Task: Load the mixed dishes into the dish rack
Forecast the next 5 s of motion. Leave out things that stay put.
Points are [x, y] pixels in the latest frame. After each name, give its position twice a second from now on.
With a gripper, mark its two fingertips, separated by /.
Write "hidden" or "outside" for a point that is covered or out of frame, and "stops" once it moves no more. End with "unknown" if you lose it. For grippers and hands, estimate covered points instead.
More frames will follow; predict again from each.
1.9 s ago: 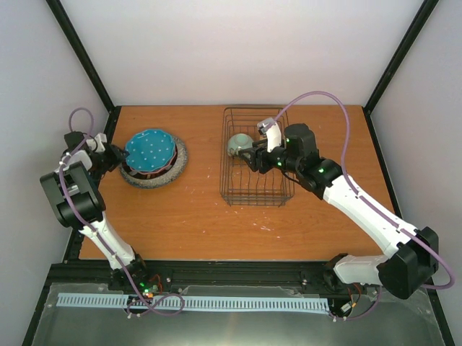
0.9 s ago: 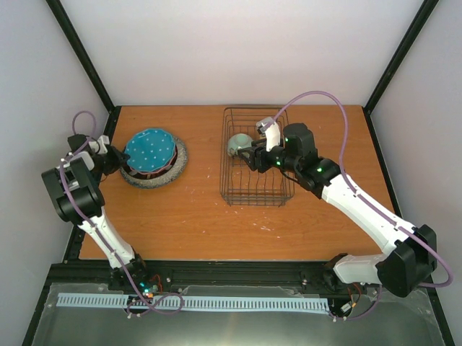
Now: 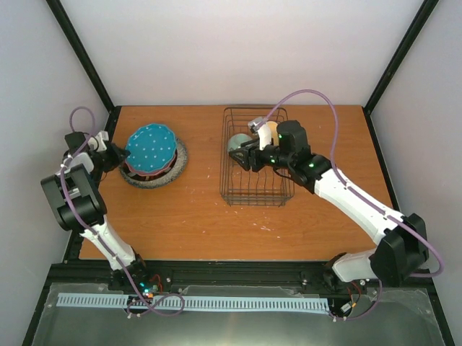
blue polka-dot plate: [151, 148] [164, 149] [165, 141] [166, 141] [167, 141] [169, 141] [183, 137] [213, 128] [238, 130] [247, 139] [246, 148]
robot's left gripper: [128, 153]/[129, 153] [140, 154]/[141, 153] [140, 145]/[141, 145] [140, 144]/[141, 144] [142, 143]/[143, 142] [142, 144]/[143, 143] [122, 134]/[139, 124] [90, 138]/[115, 124] [83, 151]/[109, 136] [83, 159]/[109, 143] [83, 161]/[108, 144]
robot's right gripper: [230, 154]/[241, 146] [208, 157]/[216, 152] [191, 154]/[199, 151] [187, 148]/[196, 146] [180, 144]/[186, 142] [183, 143]/[185, 143] [192, 152]/[195, 151] [236, 121]/[241, 121] [241, 147]/[247, 147] [252, 155]/[258, 156] [249, 162]/[254, 163]

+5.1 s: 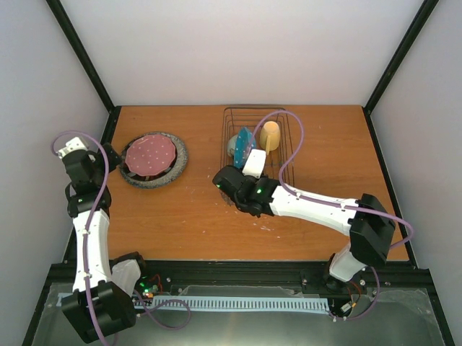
blue polka-dot plate: [245, 151] [240, 156] [239, 160] stops
robot's left gripper: [83, 161]/[108, 145] [86, 160]/[111, 144] [90, 159]/[114, 144] [90, 159]/[114, 144] [90, 159]/[115, 144] [95, 161]/[119, 146] [103, 165]/[122, 151] [115, 157]/[121, 149] [118, 159]/[123, 151] [114, 171]/[121, 163] [119, 170]/[126, 164]
robot's right gripper: [248, 166]/[253, 167] [244, 168]/[249, 169] [241, 173]/[247, 173] [238, 172]/[244, 173] [230, 171]/[240, 172] [227, 166]/[243, 167] [242, 147]/[260, 150] [246, 112]/[261, 112] [236, 128]/[251, 124] [236, 127]/[250, 123] [238, 130]/[252, 127]

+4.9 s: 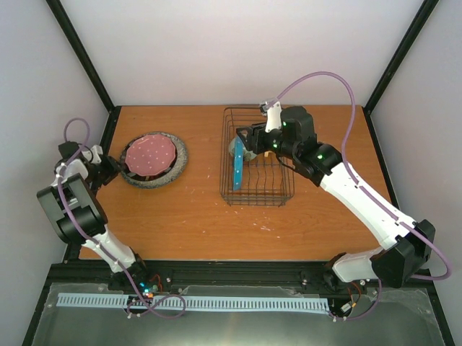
pink polka-dot plate: [151, 155] [151, 155] [151, 155] [154, 153] [156, 154] [157, 146] [169, 132] [188, 125] [188, 117] [201, 116] [206, 123]
robot's left gripper: [118, 173]/[125, 166] [123, 167]/[130, 161] [127, 169]/[135, 163] [133, 166]/[137, 163] [137, 164]/[138, 163] [136, 157]/[137, 156] [154, 139]/[155, 138] [161, 129]/[162, 129] [160, 120]/[161, 120] [177, 122]/[178, 122] [180, 119]/[190, 117]
robot's right gripper: [237, 130]/[251, 127] [240, 128]/[253, 125] [241, 127]/[254, 124] [240, 127]/[253, 125] [237, 129]/[250, 127] [229, 130]/[241, 127] [208, 136]/[218, 134] [205, 129]/[217, 127] [212, 123]/[225, 123] [208, 117]/[214, 118] [215, 119]/[217, 120]

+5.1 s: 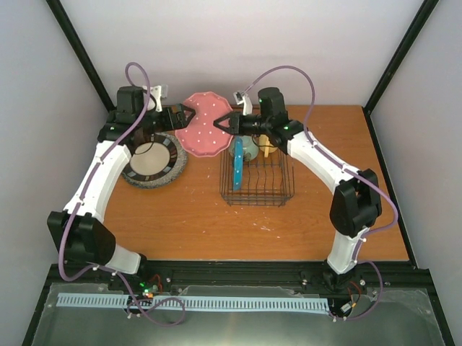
pink polka-dot plate: [206, 125] [249, 101] [259, 113] [260, 133] [259, 152] [252, 162] [247, 163] stops
robot's left gripper: [174, 116]/[194, 112] [126, 106]/[156, 98] [130, 122]/[159, 116] [132, 129]/[161, 123] [132, 131]/[161, 125] [132, 134]/[161, 130] [130, 136]/[159, 131] stops
robot's right gripper: [214, 123]/[217, 124] [251, 102]/[255, 103] [295, 124]/[301, 125] [280, 143]/[286, 143] [265, 153]/[271, 154] [256, 162]/[261, 162] [252, 163]/[257, 163] [249, 166]/[254, 166] [245, 166]/[253, 166] [241, 162]/[256, 163] [253, 141]/[271, 143]

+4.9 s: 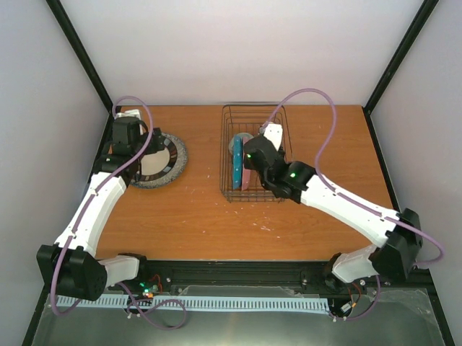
cream plate with dark striped rim: [149, 158] [149, 158] [149, 158] [149, 158] [149, 158] [149, 158] [151, 157] [158, 154] [159, 154] [158, 136] [171, 121]
robot's left gripper: [128, 138]/[157, 132] [113, 166]/[131, 152] [120, 169]/[127, 160] [118, 171]/[125, 163] [121, 176]/[128, 168] [122, 174]/[129, 166] [131, 171]/[136, 165] [138, 165]/[139, 163] [139, 161]/[140, 160] [135, 143]/[135, 142] [142, 126]/[143, 126]
robot's right gripper: [250, 144]/[267, 146] [279, 125]/[298, 130] [277, 124]/[295, 127] [278, 121]/[296, 124] [276, 121]/[294, 124] [276, 121]/[294, 124] [277, 120]/[295, 123] [278, 120]/[296, 122] [276, 118]/[294, 121] [250, 125]/[265, 124] [222, 129]/[230, 128]

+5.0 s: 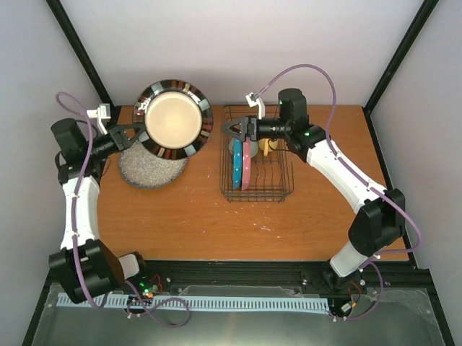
cream plate with dark striped rim: [173, 120] [182, 121] [201, 123] [201, 126] [221, 120] [278, 117] [290, 135] [280, 145] [271, 151] [266, 155] [263, 158]
robot's left gripper: [143, 126]/[143, 126] [147, 126]/[147, 125] [171, 124]/[171, 124] [166, 120]/[172, 119] [137, 115]/[157, 109] [128, 119]/[151, 112] [128, 125]/[152, 118] [129, 128]/[153, 122] [130, 131]/[154, 125] stops
robot's right gripper: [221, 129]/[230, 127] [218, 125]/[221, 126] [217, 122]/[217, 122] [217, 125]/[217, 125] [237, 120]/[239, 120] [299, 116]/[302, 116] [303, 143]/[306, 143] [286, 148]/[289, 148] [280, 153]/[283, 153] [275, 158]/[279, 158] [271, 161]/[274, 162]

